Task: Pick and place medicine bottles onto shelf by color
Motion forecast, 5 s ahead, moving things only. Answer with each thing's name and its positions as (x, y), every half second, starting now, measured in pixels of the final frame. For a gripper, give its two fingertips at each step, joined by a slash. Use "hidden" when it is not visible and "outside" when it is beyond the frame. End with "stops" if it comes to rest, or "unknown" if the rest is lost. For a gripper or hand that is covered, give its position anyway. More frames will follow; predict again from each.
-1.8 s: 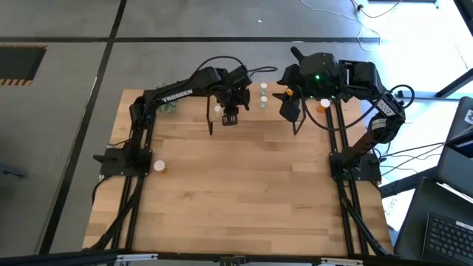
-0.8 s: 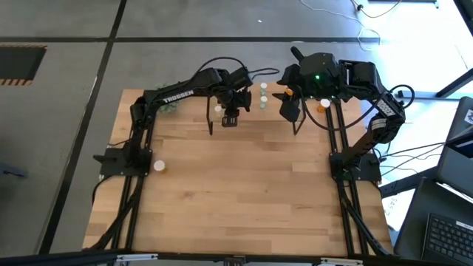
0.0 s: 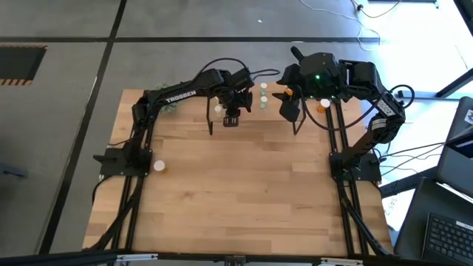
robot's left gripper: (239, 110)/(239, 115) (238, 109)/(237, 116) (238, 108)/(238, 115) (236, 106)/(236, 114) (233, 101)/(233, 109) (221, 109)/(222, 118) (204, 116)/(208, 124) (182, 134)/(188, 140) (164, 148)/(171, 153) (155, 159)/(161, 165) (149, 161)/(154, 167)
robot's right gripper: (272, 94)/(277, 83) (272, 94)/(277, 83) (272, 94)/(277, 83) (273, 94)/(277, 83) (273, 94)/(277, 83) (272, 95)/(277, 83) (272, 94)/(276, 83) (273, 103)/(277, 92) (274, 115)/(276, 104) (274, 119)/(275, 108) (273, 111)/(275, 100)

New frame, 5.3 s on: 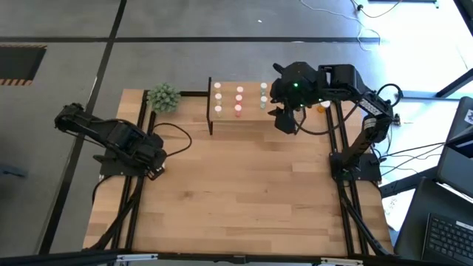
robot's left gripper: (148, 161)/(153, 167) (148, 161)/(153, 167) (149, 159)/(154, 165) (152, 160)/(157, 166) (170, 151)/(174, 158) (174, 149)/(178, 156) (174, 149)/(178, 156) (178, 150)/(182, 156) (185, 143)/(188, 151) (191, 139)/(193, 147) (191, 125)/(195, 133)
robot's right gripper: (269, 113)/(271, 103) (266, 113)/(271, 103) (284, 91)/(290, 84) (316, 61)/(326, 58) (324, 84)/(335, 82) (324, 96)/(334, 95) (327, 104)/(336, 104) (326, 109)/(335, 110) (326, 107)/(335, 108) (323, 108)/(331, 112) (323, 108)/(331, 112)

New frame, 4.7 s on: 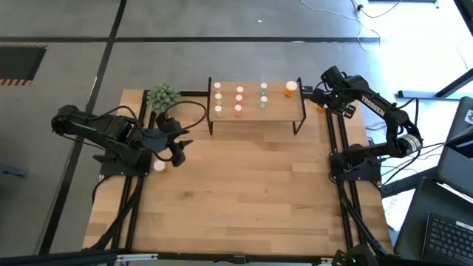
robot's left gripper: (191, 133)/(194, 141) (191, 124)/(195, 132) stops
robot's right gripper: (323, 108)/(331, 112) (323, 108)/(331, 112) (323, 107)/(331, 112) (323, 107)/(331, 111) (322, 107)/(331, 111) (322, 106)/(330, 110) (324, 99)/(329, 106) stops

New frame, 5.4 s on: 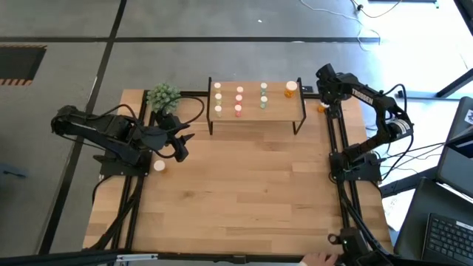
orange pill bottle: (323, 106) (323, 106) (318, 107) (312, 108) stops
robot's right gripper: (324, 99)/(327, 111) (323, 99)/(326, 111) (322, 101)/(325, 112) (311, 103)/(314, 114) (315, 101)/(318, 113) (310, 105)/(312, 117) (321, 109)/(324, 121) (323, 106)/(332, 116) (321, 108)/(333, 113) (318, 111)/(331, 112) (308, 109)/(319, 114)

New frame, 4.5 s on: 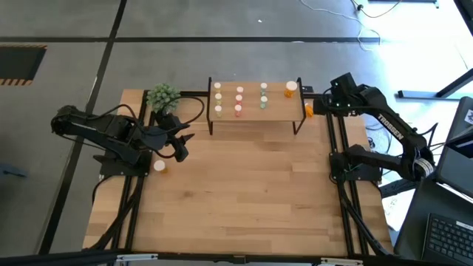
robot's right gripper: (318, 111)/(331, 112) (308, 109)/(319, 114) (312, 107)/(323, 112) (313, 109)/(324, 115) (311, 108)/(322, 115) (312, 108)/(323, 114) (308, 109)/(319, 115) (308, 109)/(320, 113) (311, 113)/(324, 114) (309, 110)/(322, 113) (307, 110)/(320, 112)

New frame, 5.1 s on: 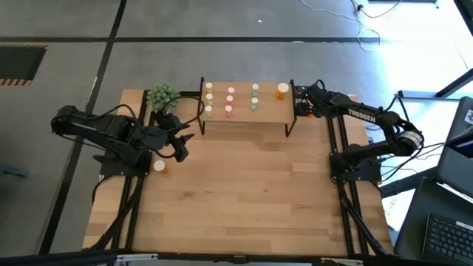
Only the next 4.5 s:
robot's right gripper: (308, 110)/(321, 111) (308, 112)/(321, 109) (308, 112)/(321, 109) (306, 114)/(318, 110) (304, 114)/(315, 110) (304, 115)/(315, 111) (304, 115)/(315, 111) (305, 115)/(314, 112) (306, 116)/(313, 113) (309, 122)/(317, 120)

